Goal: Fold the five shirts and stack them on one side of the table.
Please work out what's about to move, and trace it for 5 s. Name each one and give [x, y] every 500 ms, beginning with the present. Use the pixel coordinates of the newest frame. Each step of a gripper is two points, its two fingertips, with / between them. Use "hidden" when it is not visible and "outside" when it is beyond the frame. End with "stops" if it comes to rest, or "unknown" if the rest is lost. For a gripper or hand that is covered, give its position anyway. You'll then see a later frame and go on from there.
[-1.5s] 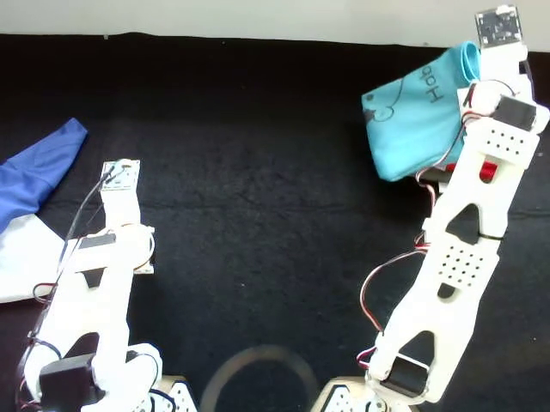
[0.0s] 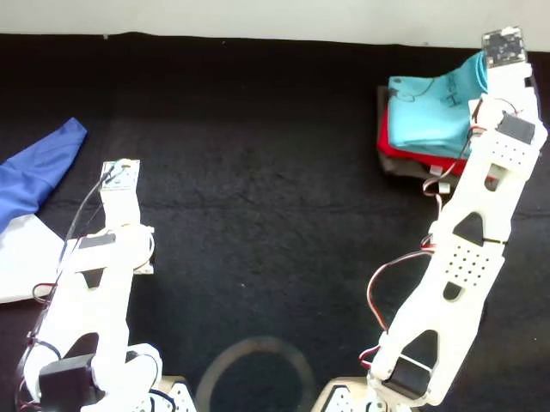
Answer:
white shirt: [29, 260] [29, 260] [29, 260] [29, 260] [29, 260] [31, 261] [35, 262] [40, 263] [52, 260] [69, 253] [120, 243]
dark blue shirt: [34, 173] [34, 173] [34, 173] [34, 173] [34, 173] [34, 174] [34, 174] [34, 175] [57, 186] [94, 204] [139, 216]
left gripper: [125, 253]/[134, 253] [125, 253]/[134, 253] [125, 253]/[134, 253] [125, 253]/[134, 253] [125, 253]/[134, 253] [117, 257]/[128, 257] [97, 266]/[113, 265] [77, 275]/[99, 273] [93, 248]/[113, 247] [134, 197]/[147, 199] [165, 175]/[174, 178]
right gripper: [497, 110]/[486, 108] [494, 106]/[478, 104] [491, 102]/[471, 100] [476, 123]/[454, 122] [429, 200]/[413, 200] [387, 267]/[377, 267] [382, 280]/[373, 281] [378, 293]/[369, 295] [376, 299]/[368, 300] stops

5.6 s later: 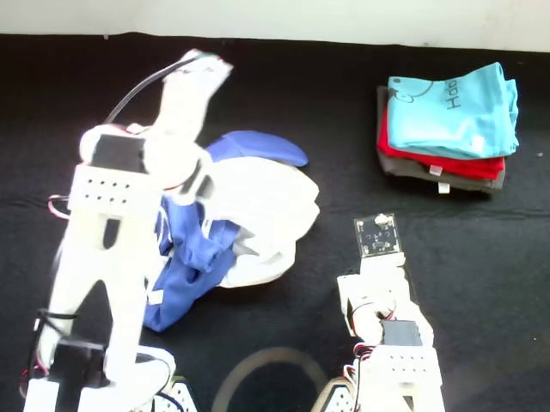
white shirt: [242, 225] [241, 225] [237, 225] [234, 225] [234, 225] [234, 225] [233, 224] [211, 207] [169, 195] [133, 205] [130, 203]
dark blue shirt: [206, 219] [206, 219] [196, 210] [53, 227] [24, 231] stops
left gripper: [186, 199]/[196, 203] [173, 249]/[182, 252] [120, 237]/[129, 240] [20, 266]/[25, 262] [0, 240]/[5, 225] [109, 226]/[150, 224] [186, 223]/[209, 228] [155, 167]/[164, 168] [71, 133]/[81, 132] [16, 163]/[22, 159] [8, 178]/[13, 175]
right gripper: [376, 299]/[368, 300] [376, 299]/[368, 300] [376, 299]/[368, 300] [376, 299]/[368, 300] [376, 267]/[366, 269] [372, 248]/[360, 252] [373, 262]/[361, 265] [368, 263]/[355, 266] [324, 226]/[307, 234] [226, 222]/[211, 237] [203, 205]/[193, 218]

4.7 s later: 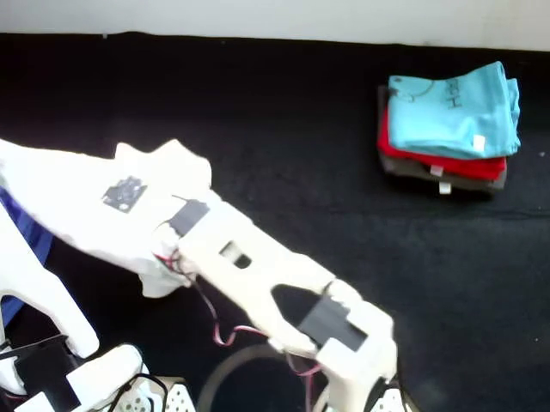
white shirt: [119, 210] [137, 198] [172, 165] [222, 176] [229, 228] [233, 241] [234, 242] [234, 242] [228, 240] [209, 239] [184, 239]
left gripper: [0, 179]/[3, 174] [13, 177]/[20, 175] [52, 161]/[62, 161] [97, 198]/[107, 201] [119, 278]/[127, 282] [108, 233]/[134, 236] [115, 208]/[145, 212] [133, 210]/[150, 214] [123, 202]/[132, 205] [93, 196]/[101, 199] [62, 193]/[69, 195]
right gripper: [179, 233]/[167, 251] [220, 186]/[211, 196] [308, 124]/[299, 127] [340, 127]/[332, 130] [342, 244]/[333, 248] [362, 237]/[345, 243] [364, 216]/[342, 222] [352, 208]/[334, 212] [317, 181]/[305, 184] [282, 165]/[273, 169] [257, 166]/[249, 170]

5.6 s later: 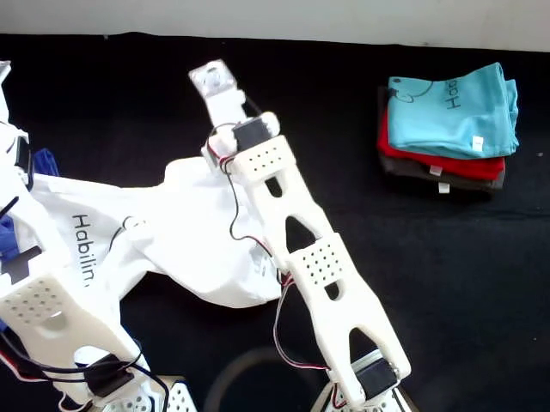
white shirt: [155, 239] [160, 235] [187, 190] [216, 150] [241, 156] [270, 181] [299, 205] [278, 210] [254, 190] [247, 205] [245, 230]
left gripper: [23, 191]/[31, 191] [33, 186]/[41, 186] [66, 146]/[74, 147] [62, 92]/[71, 93] [36, 89]/[45, 87] [20, 113]/[28, 110] [3, 138]/[10, 133] [33, 140]/[41, 137] [83, 124]/[92, 125] [105, 142]/[113, 144] [119, 169]/[127, 172]
right gripper: [227, 167]/[219, 172] [245, 157]/[237, 161] [310, 118]/[302, 120] [372, 50]/[381, 52] [419, 49]/[438, 50] [473, 96]/[488, 96] [527, 143]/[538, 142] [479, 81]/[500, 85] [406, 83]/[404, 84] [369, 119]/[360, 120] [341, 159]/[333, 160]

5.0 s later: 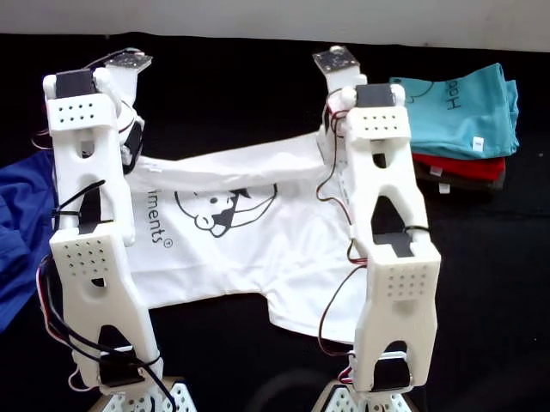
white shirt: [245, 232] [245, 243] [245, 251] [245, 252] [245, 252] [242, 247] [237, 227] [233, 211] stops
left gripper: [120, 171]/[128, 173] [112, 206]/[120, 209] [111, 248]/[119, 251] [117, 263]/[125, 266] [115, 236]/[124, 239] [116, 217]/[125, 220] [117, 195]/[125, 198] [112, 175]/[120, 178] [105, 180]/[114, 183] [99, 185]/[109, 189] [101, 202]/[113, 207]
right gripper: [339, 161]/[331, 163] [343, 184]/[335, 186] [355, 238]/[346, 239] [356, 268]/[347, 269] [352, 232]/[340, 234] [339, 204]/[327, 206] [326, 183]/[317, 185] [327, 159]/[317, 161] [330, 148]/[319, 150] [334, 137]/[321, 139] [336, 131]/[323, 133]

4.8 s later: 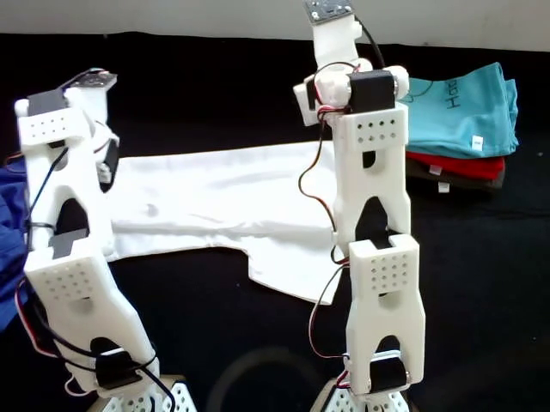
left gripper: [95, 188]/[106, 192] [108, 218]/[121, 223] [107, 198]/[118, 202] [118, 197]/[129, 200] [113, 220]/[122, 223] [96, 219]/[106, 222] [119, 226]/[129, 230] [121, 219]/[133, 223] [116, 208]/[129, 212] [119, 239]/[128, 243] [104, 224]/[112, 227]
right gripper: [336, 130]/[322, 133] [337, 131]/[323, 134] [337, 131]/[323, 134] [337, 131]/[323, 134] [337, 131]/[323, 134] [334, 126]/[320, 128] [333, 124]/[320, 127] [335, 126]/[322, 129] [338, 128]/[324, 130] [353, 146]/[338, 149] [343, 175]/[326, 179]

